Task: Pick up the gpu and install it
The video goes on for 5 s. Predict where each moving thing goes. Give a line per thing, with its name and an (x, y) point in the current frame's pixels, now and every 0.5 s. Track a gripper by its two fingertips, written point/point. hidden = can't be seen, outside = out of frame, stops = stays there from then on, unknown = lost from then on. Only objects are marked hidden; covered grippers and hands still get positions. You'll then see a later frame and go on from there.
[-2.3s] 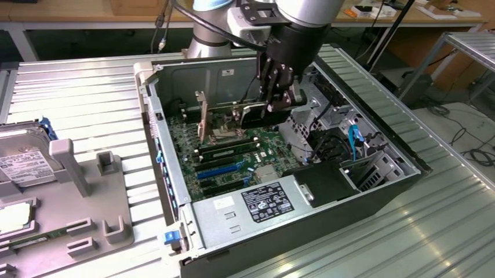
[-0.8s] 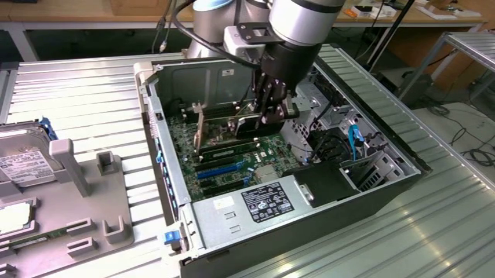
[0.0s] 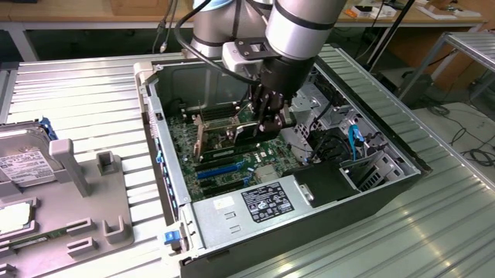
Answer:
graphics card: (236, 137) (232, 140) (227, 145) (225, 150) (220, 154) (217, 154) (216, 155) (216, 155) stops
gripper: (254, 125)/(257, 132) (250, 128)/(254, 135) (242, 133)/(246, 140) (241, 138)/(244, 145) (239, 142)/(242, 149) (232, 142)/(235, 149) (229, 143)/(231, 150) (229, 143)/(232, 150) (234, 144)/(237, 151) stops

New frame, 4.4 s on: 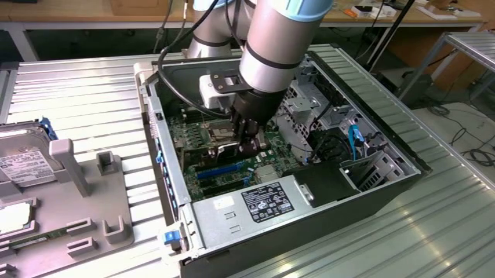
gripper: (236, 145)/(239, 152) (236, 146)/(239, 154) (232, 147)/(235, 155) (232, 146)/(235, 153) (232, 148)/(234, 155) (231, 150)/(234, 158) stops

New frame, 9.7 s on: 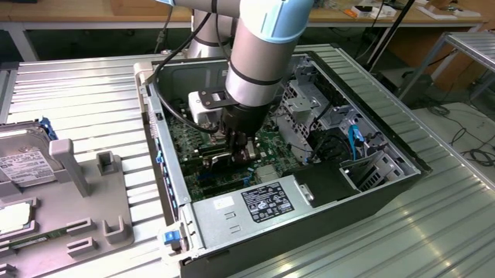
gripper: (227, 154)/(230, 161) (227, 154)/(230, 161) (226, 150)/(231, 163) (228, 141)/(233, 154) (228, 136)/(233, 149) (230, 142)/(231, 143) (230, 142)/(230, 142) (230, 142)/(230, 142) (230, 142)/(230, 142) (230, 142)/(230, 142) (221, 144)/(221, 144)

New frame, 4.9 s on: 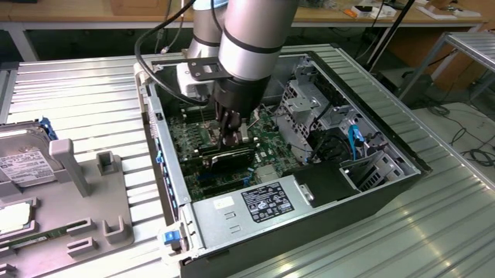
gripper: (224, 144)/(224, 144) (214, 145)/(214, 146) (200, 148)/(201, 148) (191, 147)/(191, 147) (183, 146)/(183, 147) (178, 144)/(178, 144) (177, 145)/(178, 145) (177, 145)/(177, 145) stops

